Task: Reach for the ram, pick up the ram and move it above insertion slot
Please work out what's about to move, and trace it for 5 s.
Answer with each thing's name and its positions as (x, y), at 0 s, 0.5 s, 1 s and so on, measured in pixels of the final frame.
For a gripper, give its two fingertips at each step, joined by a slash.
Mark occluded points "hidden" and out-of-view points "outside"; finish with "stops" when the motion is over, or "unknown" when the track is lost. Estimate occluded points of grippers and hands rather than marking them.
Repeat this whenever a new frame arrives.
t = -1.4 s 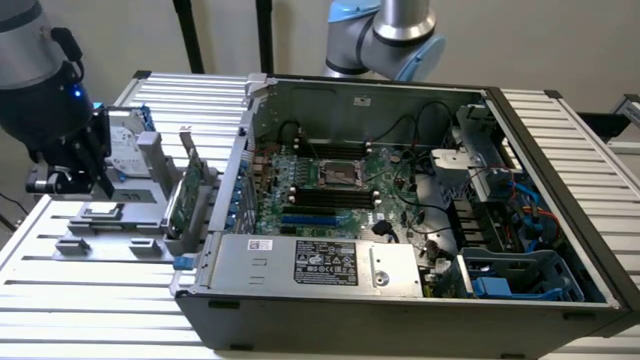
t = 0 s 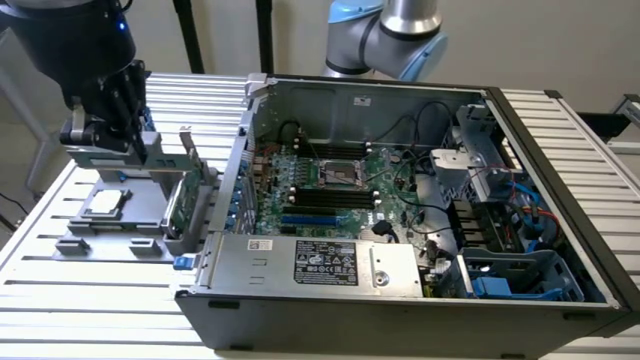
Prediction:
green RAM stick: (131, 160) (150, 154) (169, 148) (188, 144) (210, 141) (231, 140) (250, 138) (268, 137) (286, 136) (304, 135) (315, 130)
gripper: (148, 161)/(147, 163) (165, 151)/(164, 154) (186, 147)/(185, 149) (208, 144)/(207, 146) (229, 141)/(229, 143) (250, 139)/(250, 141) (270, 139)/(270, 141) (290, 141)/(290, 143) (309, 141)/(309, 144) (325, 138)/(325, 140) (331, 130)/(331, 132)

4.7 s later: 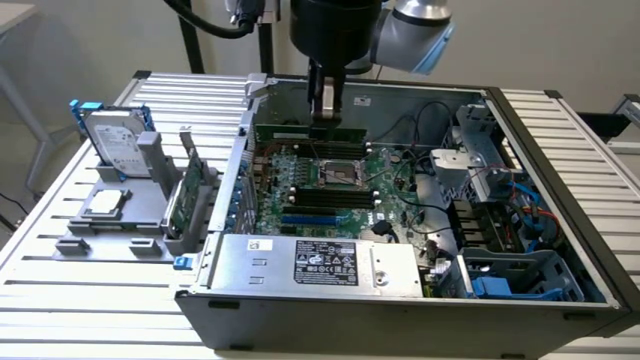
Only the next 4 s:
green RAM stick: (311, 134) (317, 127) (323, 120) (328, 118) (332, 117) stops
gripper: (328, 135)/(328, 137) (333, 127)/(333, 129) (337, 121)/(338, 123) (343, 119)/(343, 121) (347, 118)/(347, 120) stops

